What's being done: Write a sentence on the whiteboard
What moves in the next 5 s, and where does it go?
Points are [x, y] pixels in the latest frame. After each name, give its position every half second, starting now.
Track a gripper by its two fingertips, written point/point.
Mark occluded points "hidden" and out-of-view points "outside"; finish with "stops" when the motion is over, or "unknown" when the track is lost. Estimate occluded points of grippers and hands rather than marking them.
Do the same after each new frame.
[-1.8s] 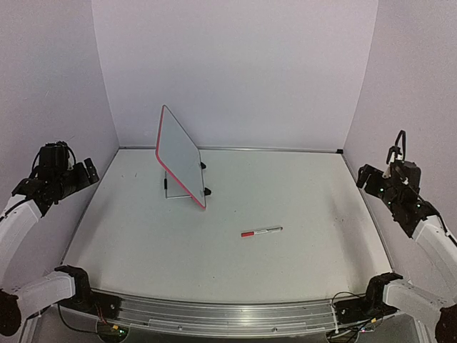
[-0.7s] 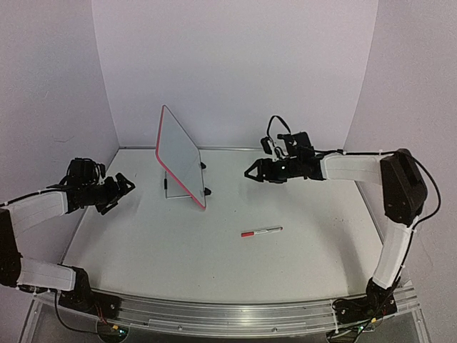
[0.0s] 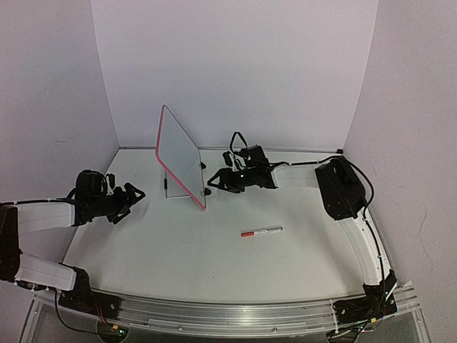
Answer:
left gripper: [145, 196]/[144, 194] [148, 200]/[148, 198] [149, 202]/[148, 200] [146, 202]/[145, 200] [144, 202]/[144, 200] [145, 203]/[144, 201] stops
right gripper: [207, 184]/[208, 182] [200, 182]/[200, 179] [200, 191]/[200, 188] [197, 202]/[198, 198] [201, 194]/[201, 190] [200, 194]/[201, 190] [196, 197]/[198, 194] [192, 202]/[194, 198] [189, 204]/[191, 200] stops

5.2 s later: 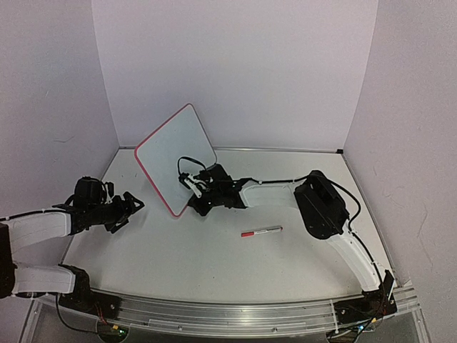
red-framed whiteboard: [177, 159] [200, 160] [222, 162] [226, 168] [229, 173] stops
right gripper: [188, 205]/[191, 202] [200, 208]/[203, 205] [209, 212]/[213, 210] [208, 219]/[213, 217] [206, 226]/[213, 224] [223, 225]/[229, 223] [270, 223]/[276, 222] [270, 218]/[275, 216] [268, 225]/[269, 219] [273, 229]/[270, 224] [274, 228]/[272, 225]

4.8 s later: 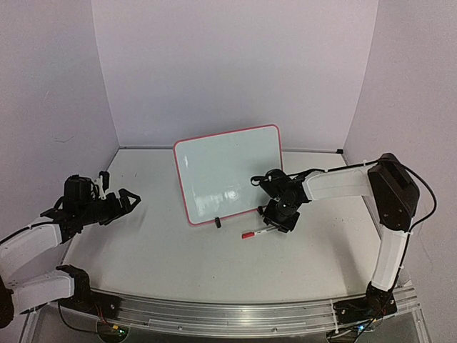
white marker pen: [264, 231] [264, 233] [267, 220] [270, 207] [258, 192] [246, 177] [245, 177] [244, 176] [242, 181] [242, 190] [248, 197]
red marker cap: [248, 235] [250, 239] [257, 231] [263, 223] [250, 209] [237, 195] [235, 194] [234, 193] [227, 197] [223, 204] [227, 211]
left gripper: [140, 199]/[140, 197] [139, 199]/[139, 197] [150, 191]/[149, 188] [162, 184]/[161, 179] [200, 191]/[199, 186] [238, 198]/[236, 193] [240, 201]/[239, 196] [240, 201]/[238, 196] [232, 205]/[231, 200] [227, 213]/[226, 208] [230, 219]/[229, 214]
right gripper: [274, 229]/[272, 225] [275, 228]/[273, 225] [275, 213]/[273, 210] [275, 196]/[272, 194] [264, 181]/[262, 178] [253, 165]/[251, 161] [251, 163]/[250, 159] [252, 162]/[250, 159] [257, 156]/[256, 152] [260, 164]/[257, 158] [257, 189]/[250, 180]

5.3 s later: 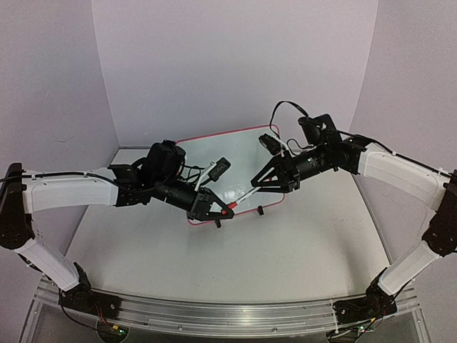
white marker pen: [249, 194] [252, 191] [265, 178] [287, 169] [302, 170] [305, 173] [308, 172] [312, 166] [287, 159] [241, 153] [209, 153]
red marker cap: [229, 208] [231, 207] [226, 212] [217, 236] [214, 251] [220, 253] [224, 257] stops
left gripper: [233, 217]/[231, 212] [235, 215]/[233, 210] [230, 221]/[229, 216] [219, 244]/[217, 239] [215, 258]/[214, 252] [220, 259]/[222, 252] [221, 253]/[224, 247] [216, 218]/[216, 214] [188, 186]/[188, 183] [185, 179]/[185, 176] [184, 179]/[184, 175]
right gripper: [256, 190]/[251, 182] [253, 192]/[250, 188] [267, 179]/[265, 174] [290, 169]/[289, 165] [304, 170]/[303, 166] [307, 173]/[306, 169] [308, 172]/[308, 168] [313, 166]/[313, 164] [287, 159]/[287, 156] [241, 154]/[241, 151] [210, 154]/[209, 151]

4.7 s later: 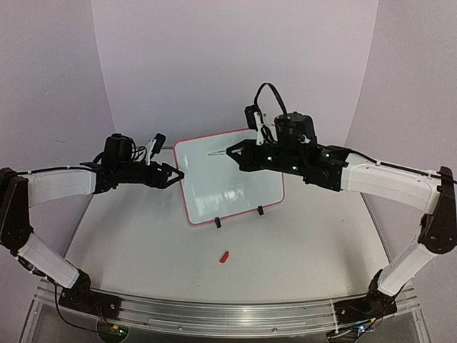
white marker pen: [226, 152] [202, 153] [196, 151] [195, 149] [195, 149] [197, 150] [197, 150] [196, 151] [196, 154] [197, 160] [197, 165]
right gripper: [227, 153]/[226, 149] [202, 155]/[202, 151] [197, 153]/[196, 149] [195, 151]/[194, 147] [195, 151]/[194, 147] [198, 151]/[197, 147] [198, 152]/[197, 148] [196, 152]/[195, 149] [196, 156]/[195, 152] [197, 162]/[195, 158] [197, 166]/[196, 162]

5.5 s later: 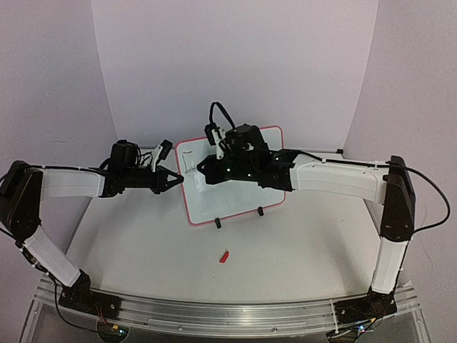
white marker pen: [198, 169] [199, 158] [198, 160] [199, 160] [200, 160] [206, 157] [217, 147] [214, 161] [213, 164] [210, 163] [208, 163]
right gripper: [198, 170]/[196, 166] [199, 159]/[198, 155] [198, 161]/[197, 158] [199, 161]/[198, 158] [200, 162]/[199, 158] [206, 159]/[205, 155] [217, 149]/[216, 145] [214, 162]/[213, 159] [213, 165]/[211, 162] [210, 164]/[209, 160] [208, 164]/[206, 160]

